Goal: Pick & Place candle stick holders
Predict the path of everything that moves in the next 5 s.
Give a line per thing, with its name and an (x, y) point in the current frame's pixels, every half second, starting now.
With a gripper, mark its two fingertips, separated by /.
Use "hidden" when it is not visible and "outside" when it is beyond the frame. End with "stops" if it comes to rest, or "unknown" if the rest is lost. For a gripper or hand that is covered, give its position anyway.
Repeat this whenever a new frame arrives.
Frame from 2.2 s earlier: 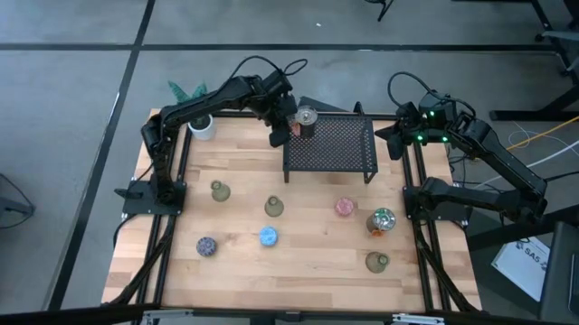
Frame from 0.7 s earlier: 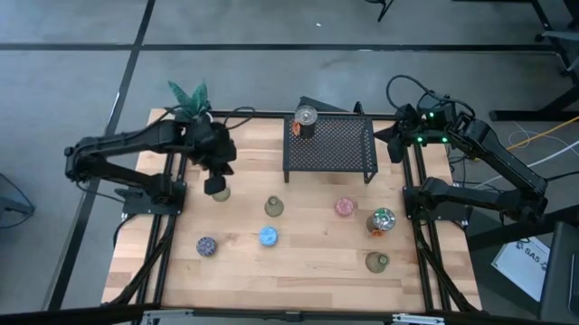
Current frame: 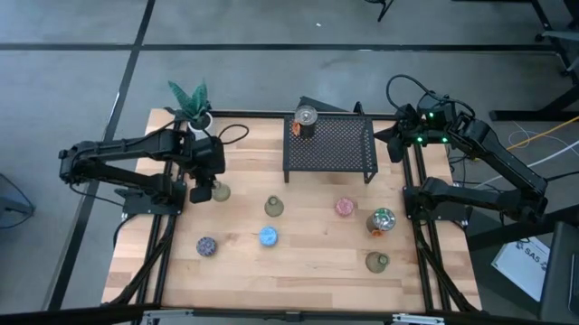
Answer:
green glass candlestick holder: (220, 190) (220, 190) (220, 190) (220, 190) (220, 190) (220, 190) (220, 190) (220, 190) (223, 188) (235, 181) (257, 170)
robot's left gripper: (216, 180)/(215, 188) (215, 172)/(216, 188) (215, 173)/(216, 190) (211, 177)/(213, 193) (217, 177)/(218, 193) (217, 180)/(218, 195) (217, 182)/(218, 193) (217, 183)/(218, 193) (219, 181)/(220, 190) (228, 173)/(231, 182) (253, 161)/(255, 170)

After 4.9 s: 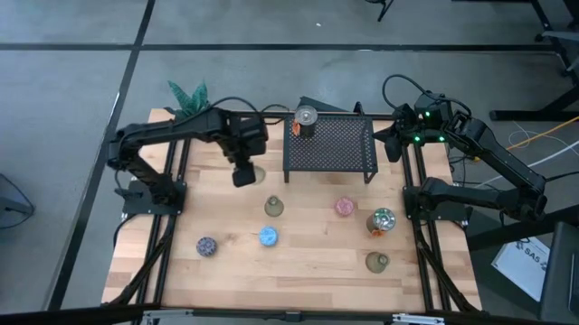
green glass candlestick holder: (254, 172) (270, 160) (286, 150) (294, 149) stops
robot's left gripper: (250, 163)/(251, 173) (267, 149)/(268, 159) (280, 141)/(281, 151) (289, 140)/(291, 150) (290, 141)/(291, 151) (290, 142)/(291, 152) (291, 143)/(293, 153) (295, 145)/(296, 155) (297, 143)/(299, 154) (295, 132)/(298, 145) (282, 141)/(282, 145)

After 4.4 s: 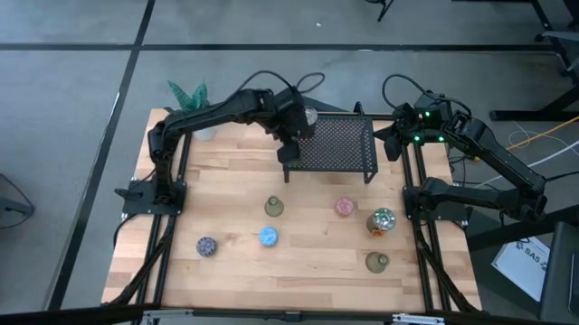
green glass candlestick holder: (295, 153) (295, 153) (294, 153) (294, 153) (300, 152) (307, 151) stops
robot's left gripper: (298, 137)/(300, 150) (282, 139)/(283, 144) (278, 155)/(278, 155) (288, 155)/(288, 155) (300, 148)/(300, 148) (294, 136)/(294, 136) (282, 117)/(282, 117) (272, 108)/(272, 108) stops
robot's right gripper: (373, 134)/(373, 134) (373, 135)/(373, 134) (373, 134)/(373, 134) (373, 135)/(373, 134) (373, 135)/(373, 134) (367, 131)/(367, 131) (348, 142)/(348, 137) (325, 144)/(328, 130) (310, 148)/(313, 134) (306, 151)/(309, 138) (307, 149)/(309, 140)

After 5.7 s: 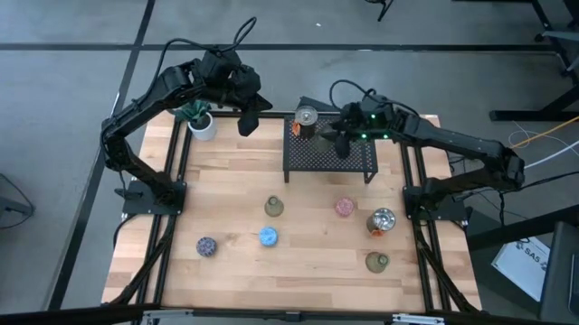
green glass candlestick holder: (324, 141) (334, 123) stops
robot's left gripper: (272, 107)/(272, 107) (272, 106)/(272, 106) (272, 106)/(272, 106) (272, 106)/(272, 106) (272, 106)/(272, 106) (272, 105)/(272, 106) (273, 106)/(273, 107) (276, 118)/(276, 118) (274, 146)/(273, 152) (277, 167)/(272, 181) (274, 186)/(270, 202)
robot's right gripper: (322, 134)/(326, 126) (336, 111)/(342, 105) (332, 110)/(338, 104) (329, 113)/(335, 107) (328, 115)/(335, 109) (327, 116)/(336, 108) (331, 107)/(341, 96) (341, 106)/(350, 93) (341, 106)/(350, 92) (342, 106)/(351, 92) (350, 100)/(358, 86)

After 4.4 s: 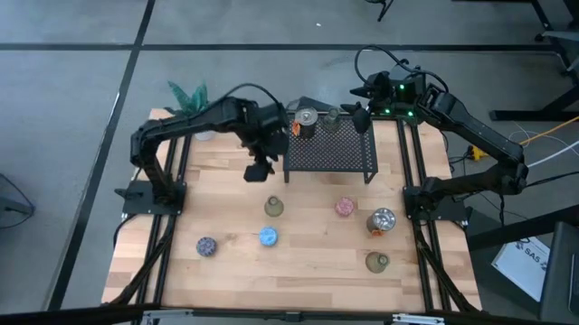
green glass candlestick holder: (274, 206) (274, 206) (274, 206) (274, 206) (274, 206) (274, 206) (274, 206) (275, 202) (288, 190) (301, 174) (311, 160)
robot's left gripper: (277, 163)/(274, 175) (274, 182)/(270, 198) (275, 193)/(272, 209) (276, 191)/(275, 207) (278, 196)/(277, 212) (276, 200)/(275, 212) (276, 202)/(275, 212) (276, 198)/(275, 208) (286, 181)/(287, 191) (296, 164)/(298, 173) (308, 149)/(309, 158)
robot's right gripper: (341, 106)/(350, 92) (348, 102)/(356, 88) (353, 97)/(362, 82) (353, 98)/(361, 83) (353, 98)/(361, 83) (353, 98)/(361, 83) (353, 98)/(361, 82) (353, 98)/(361, 82) (356, 98)/(364, 82) (371, 108)/(378, 92) (374, 109)/(382, 94)

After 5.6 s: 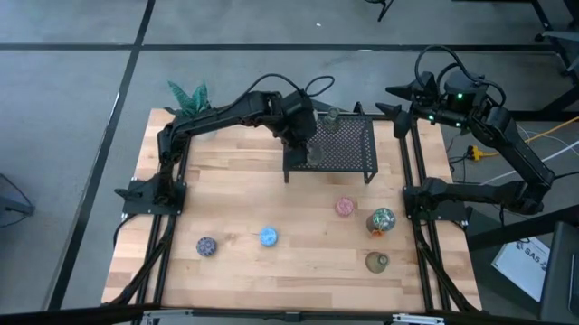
green glass candlestick holder: (311, 153) (316, 151) (318, 151) (315, 150) (308, 150) (301, 150) (294, 151) (293, 151) (292, 151) (292, 151) (297, 150)
robot's left gripper: (307, 143)/(308, 153) (311, 141)/(313, 150) (315, 138)/(317, 147) (310, 139)/(313, 148) (305, 141)/(307, 150) (305, 140)/(307, 150) (312, 136)/(315, 146) (294, 130)/(297, 140) (274, 133)/(275, 139) (275, 147)/(275, 147) (283, 146)/(283, 146)

